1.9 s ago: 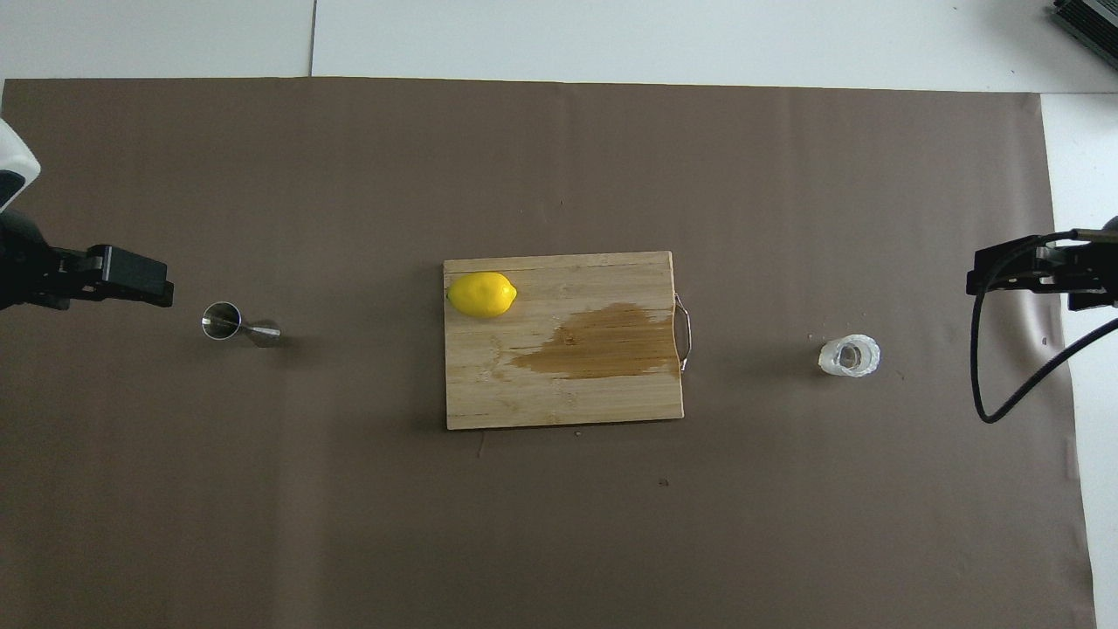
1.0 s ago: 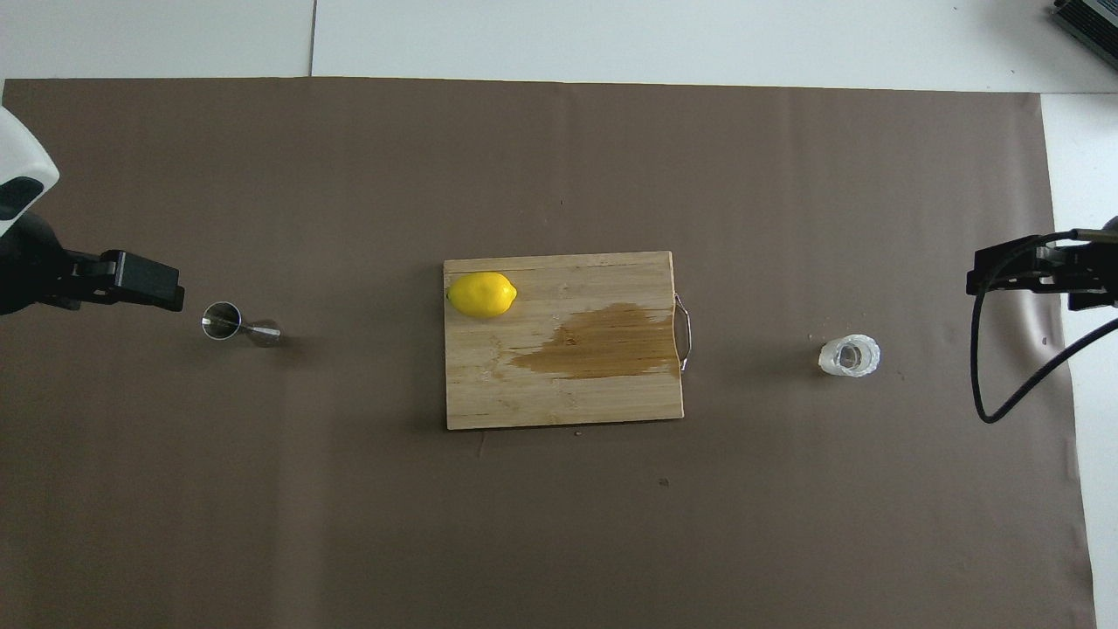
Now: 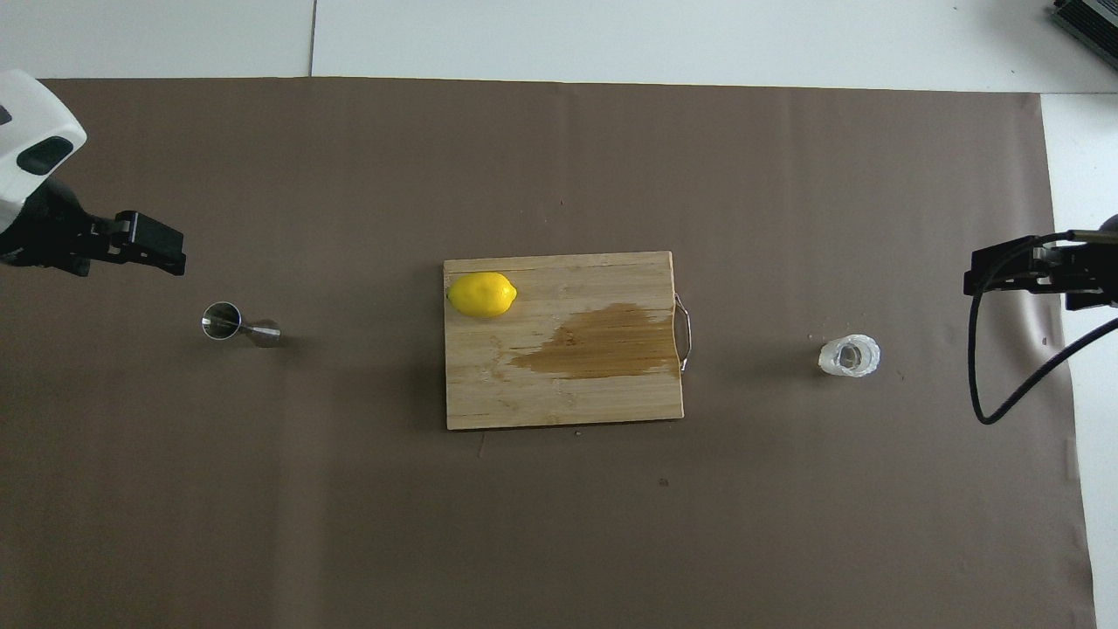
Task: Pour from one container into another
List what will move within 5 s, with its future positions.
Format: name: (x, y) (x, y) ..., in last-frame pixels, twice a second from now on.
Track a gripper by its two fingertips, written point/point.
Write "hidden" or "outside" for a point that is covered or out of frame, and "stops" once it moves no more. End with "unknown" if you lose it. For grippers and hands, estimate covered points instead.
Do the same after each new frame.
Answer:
steel jigger: (239, 325) (239, 325) (239, 325) (239, 325) (239, 325) (239, 325) (239, 325) (239, 325) (239, 325) (239, 317) (247, 277)
robot's left gripper: (175, 262)/(83, 264) (149, 280)/(70, 292) (161, 295)/(109, 342) (188, 274)/(177, 347) (189, 285)/(204, 352) (202, 298)/(225, 359) (210, 292)/(237, 351) (209, 293)/(235, 346) (215, 297)/(235, 339) (220, 297)/(234, 329) (215, 243)/(230, 279)
robot's right gripper: (1070, 296)/(973, 283) (1068, 289)/(968, 278) (1059, 289)/(959, 286) (1067, 307)/(968, 307) stops

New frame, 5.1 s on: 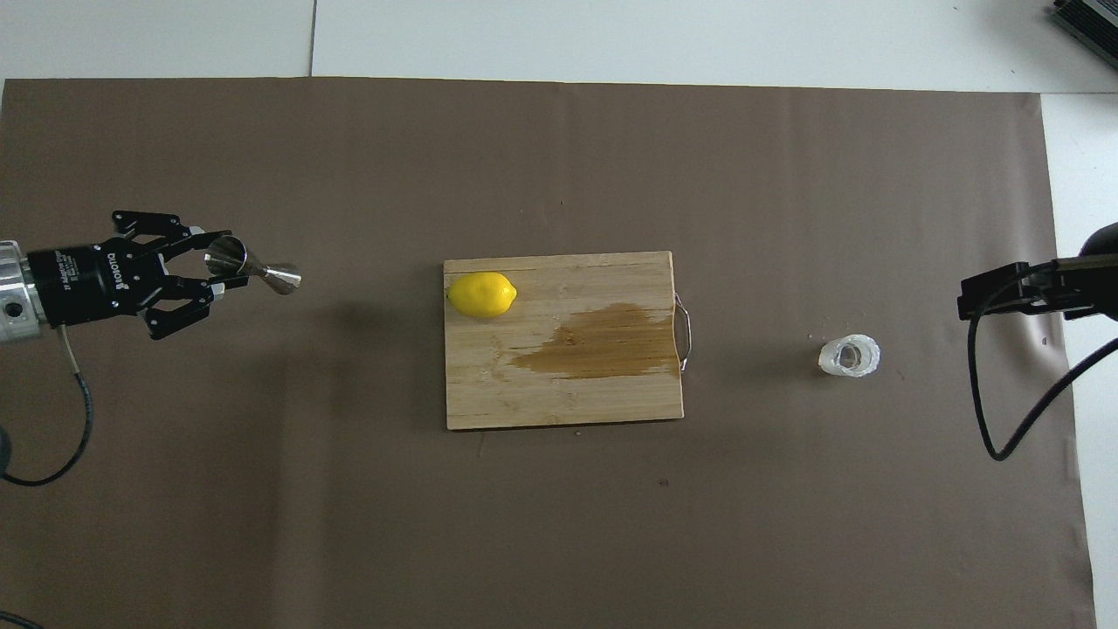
steel jigger: (250, 266) (353, 257) (480, 260) (585, 289) (619, 319) (630, 317) (630, 320) stops
robot's left gripper: (233, 234)/(247, 271) (338, 229)/(349, 266) (469, 224)/(487, 259) (579, 271)/(608, 300) (614, 307)/(644, 333) (620, 295)/(650, 319) (619, 297)/(647, 320) (601, 288)/(655, 331) (614, 264)/(673, 314) (593, 210)/(640, 275) (539, 164)/(559, 244)
robot's right gripper: (1066, 306)/(967, 307) (1066, 306)/(967, 307) (1066, 306)/(967, 307) (1066, 306)/(967, 307) (1066, 306)/(967, 307) (1066, 307)/(967, 307) (1062, 308)/(963, 309) (1059, 310)/(964, 323) (1054, 309)/(983, 357) (995, 312)/(960, 382) (925, 326)/(917, 395)

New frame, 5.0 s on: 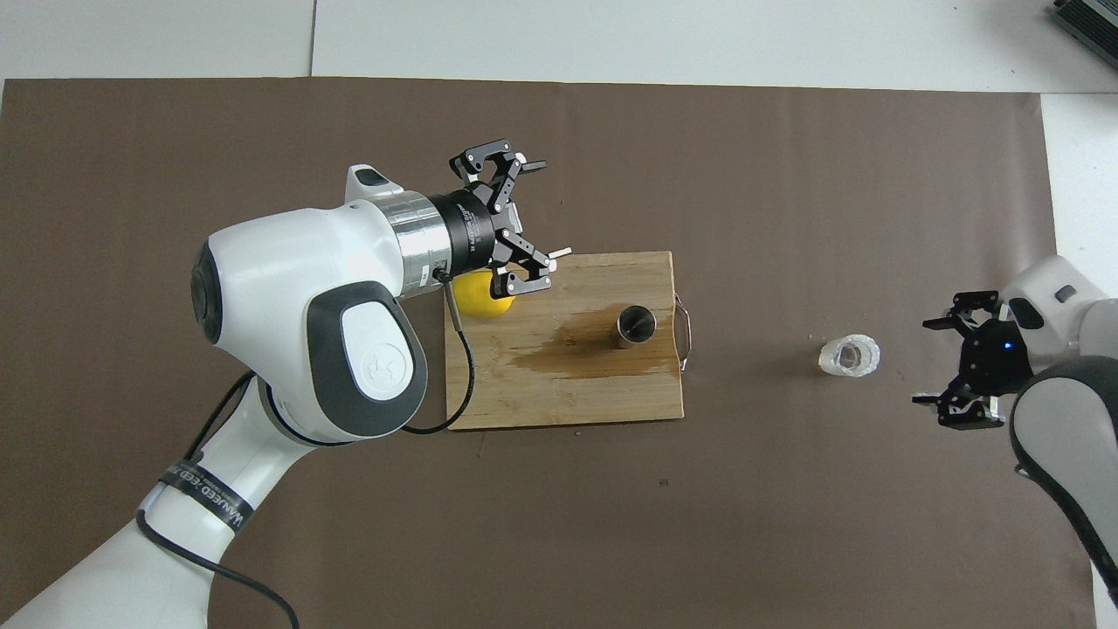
small clear glass: (849, 356) (849, 356) (849, 356) (849, 356) (849, 356) (849, 356) (849, 356) (848, 356) (846, 356) (829, 341) (785, 318)
robot's left gripper: (540, 164)/(563, 244) (505, 174)/(502, 253) (455, 180)/(425, 248) (389, 194)/(327, 233) (261, 223)/(183, 231) (222, 269)/(132, 264) (209, 287)/(118, 286) (194, 298)/(100, 298) (199, 302)/(106, 303) (202, 303)/(109, 305) (187, 296)/(92, 300)
robot's right gripper: (928, 326)/(919, 396) (898, 319)/(893, 384) (881, 314)/(874, 376) (868, 324)/(862, 385) (859, 327)/(852, 387) (844, 327)/(836, 386) (846, 329)/(839, 388) (846, 330)/(839, 386) (839, 341)/(835, 373) (819, 320)/(816, 354) (776, 297)/(773, 332)

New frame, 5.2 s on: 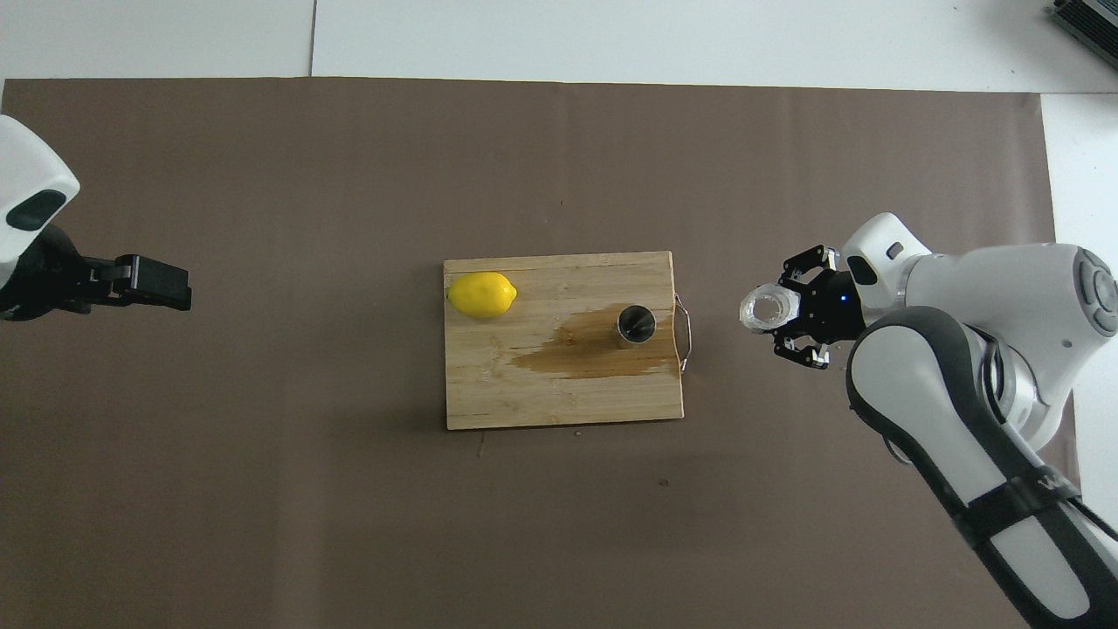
small clear glass: (769, 309) (728, 300) (696, 298) (678, 295) (688, 295) (691, 299) (692, 299) (692, 296) (689, 289) stops
robot's right gripper: (763, 291)/(759, 327) (729, 280)/(726, 318) (704, 275)/(700, 314) (683, 271)/(680, 308) (680, 275)/(682, 313) (681, 284)/(684, 322) (685, 282)/(687, 321) (689, 276)/(691, 314) (694, 267)/(695, 306) stops

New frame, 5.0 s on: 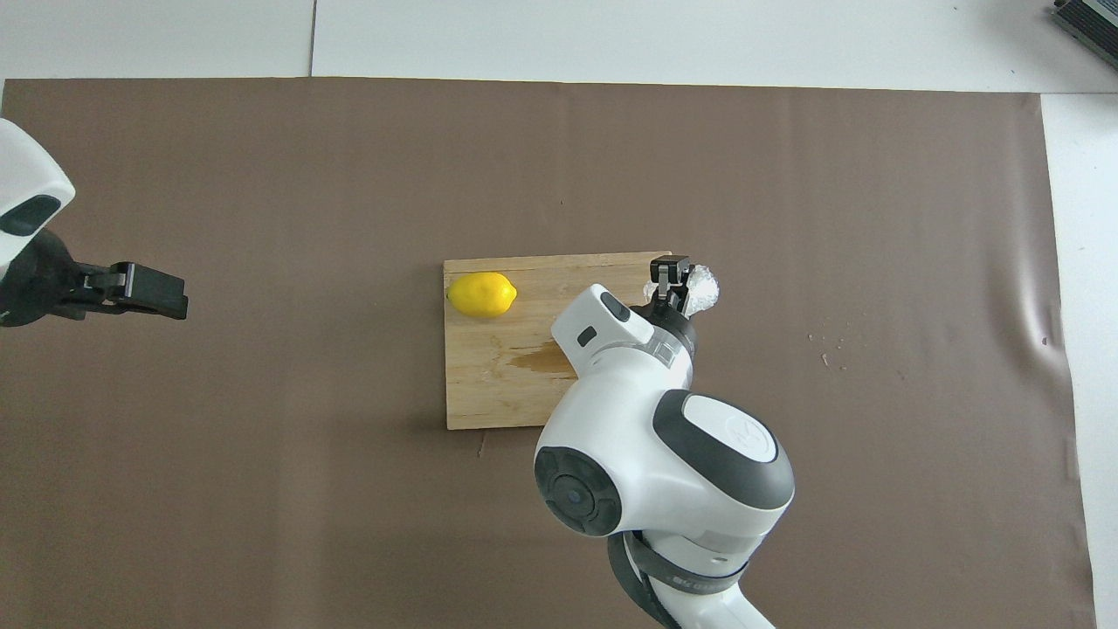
small clear glass: (683, 290) (683, 299) (681, 301) (678, 304) (682, 308) (691, 309) (717, 304) (767, 306) (812, 318) (835, 340) (841, 348)
robot's right gripper: (685, 266)/(686, 303) (685, 275)/(685, 311) (684, 276)/(683, 312) (678, 284)/(674, 320) (684, 282)/(675, 318) (698, 288)/(685, 324) (724, 287)/(713, 323) (777, 291)/(771, 326) (805, 304)/(802, 338) (827, 325)/(826, 358) (831, 333)/(830, 365)

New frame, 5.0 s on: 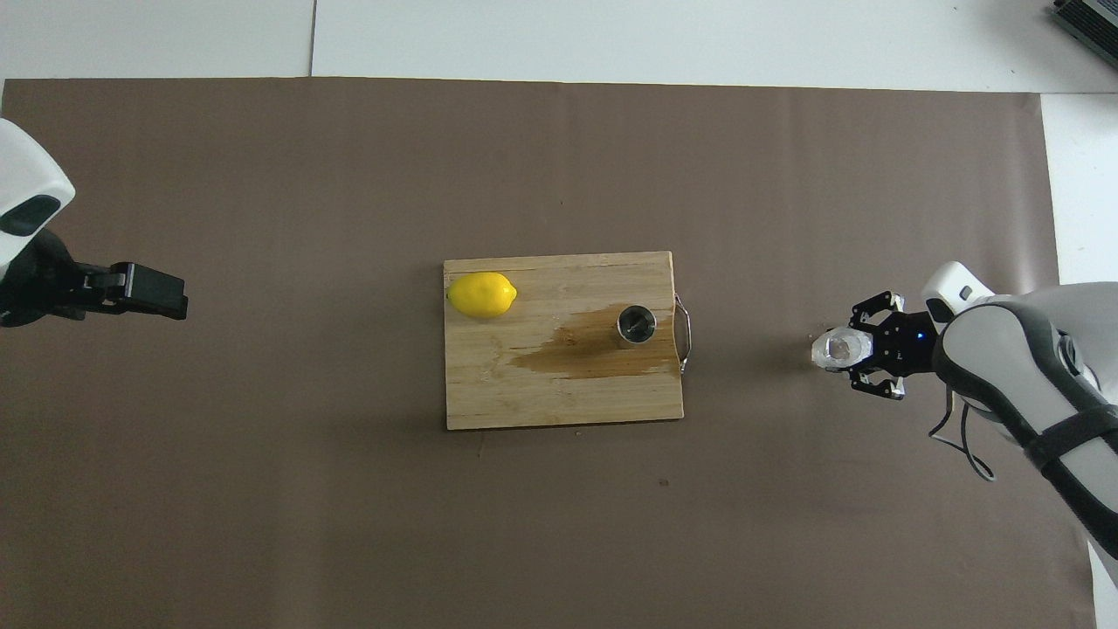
robot's right gripper: (831, 333)/(830, 365) (837, 316)/(835, 376) (855, 295)/(844, 359) (934, 224)/(902, 292) (954, 203)/(894, 257) (1004, 235)/(914, 248) (1017, 261)/(917, 258) (999, 304)/(900, 295) (1004, 305)/(904, 295) (1006, 304)/(907, 295) (1022, 300)/(922, 293)

